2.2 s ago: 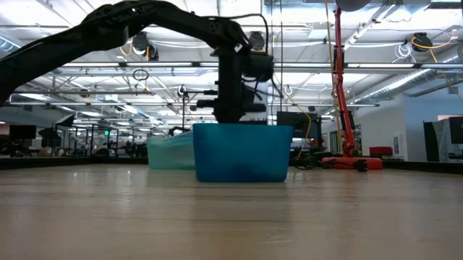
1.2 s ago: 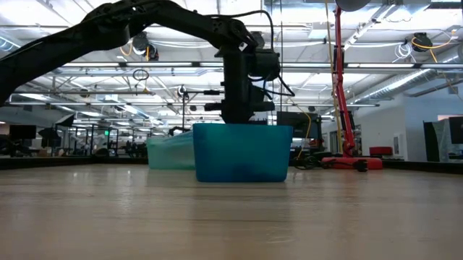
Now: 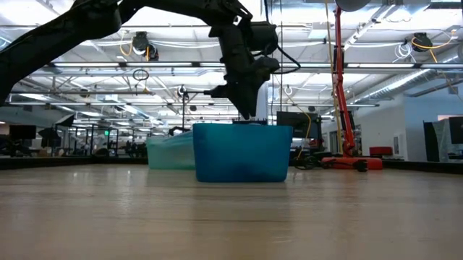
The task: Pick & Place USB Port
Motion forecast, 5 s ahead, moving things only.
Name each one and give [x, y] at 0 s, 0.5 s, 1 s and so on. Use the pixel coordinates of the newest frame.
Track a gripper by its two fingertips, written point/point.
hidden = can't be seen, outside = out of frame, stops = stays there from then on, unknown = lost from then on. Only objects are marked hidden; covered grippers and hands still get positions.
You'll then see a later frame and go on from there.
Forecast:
robot's left gripper: [248, 118]/[253, 116] [242, 116]/[253, 115] [248, 118]/[254, 117] [247, 121]/[254, 120] [245, 133]/[245, 133] [242, 137]/[243, 137] [238, 146]/[238, 146] [231, 149]/[233, 149] [225, 133]/[234, 133] [231, 77]/[240, 71] outside

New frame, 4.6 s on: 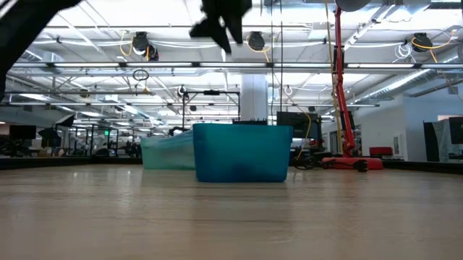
coiled purple USB cable: hidden hidden hidden hidden hidden hidden hidden [223, 126] [216, 152] [213, 161] [222, 162]
robot's left gripper: [230, 57]/[240, 49] outside outside outside outside [157, 73]/[159, 72] [240, 87]/[241, 87] [225, 124]/[226, 123] [209, 132]/[225, 124] [281, 22]/[288, 9] [239, 139]/[239, 139]

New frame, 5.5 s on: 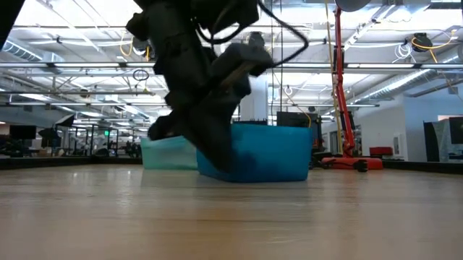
blue plastic bin: [253, 152] [253, 152] [253, 152] [253, 152] [247, 153] [239, 153] [238, 153] [243, 154] [247, 154] stops
coiled purple USB cable: [243, 163] [243, 163] [243, 163] [243, 163] [231, 162] [215, 160] [213, 160] [220, 160] [224, 160] stops
robot's left gripper: [233, 169]/[233, 169] [293, 53]/[293, 53] [322, 57]/[322, 57] [289, 119]/[289, 119] [253, 137]/[253, 137] [227, 137]/[227, 137] [224, 137]/[224, 137] [234, 139]/[234, 139] [237, 108]/[237, 108] [191, 68]/[191, 68] [156, 133]/[156, 133]

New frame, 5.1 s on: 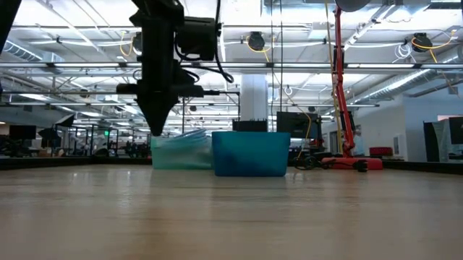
blue plastic bin: [251, 154] [251, 154] [251, 154] [251, 154] [251, 154] [251, 154] [242, 154] [228, 154] [213, 154] stops
coiled purple USB cable: [227, 161] [227, 161] [227, 161] [227, 161] [227, 161] [227, 161] [219, 161] [205, 161] [191, 162] stops
robot's left gripper: [157, 135]/[157, 135] [158, 142]/[158, 142] [161, 142]/[161, 142] [162, 142]/[162, 142] [164, 116]/[164, 116] [160, 55]/[160, 55] [125, 5]/[125, 5] outside outside [74, 4]/[74, 4] outside
robot's right gripper: outside outside outside outside outside outside [318, 123]/[318, 123] [302, 151]/[302, 151] [255, 148]/[255, 148] [258, 136]/[258, 136] [235, 14]/[235, 14]

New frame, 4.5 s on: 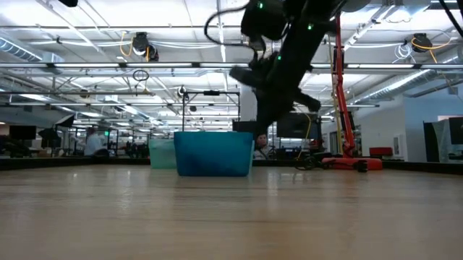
robot's left gripper: [74, 4]/[74, 4] outside [79, 4]/[79, 4] [77, 3]/[77, 3] [73, 3]/[73, 3] [73, 3]/[73, 3] [74, 2]/[74, 2] [77, 5]/[77, 5] [77, 1]/[77, 1] outside outside
robot's right gripper: [258, 136]/[258, 136] [235, 14]/[235, 14] outside outside [384, 86]/[384, 86] [376, 78]/[376, 78] [363, 89]/[363, 89] stops

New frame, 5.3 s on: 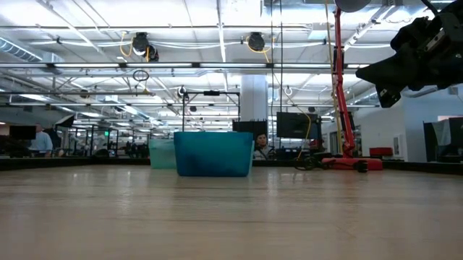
robot's left gripper: outside outside [162, 1]/[162, 1] [129, 23]/[129, 23] [112, 50]/[112, 50] [114, 72]/[113, 71] [112, 71]/[112, 71] [100, 50]/[99, 49] [106, 35]/[104, 34] [108, 61]/[107, 60] [111, 64]/[109, 63]

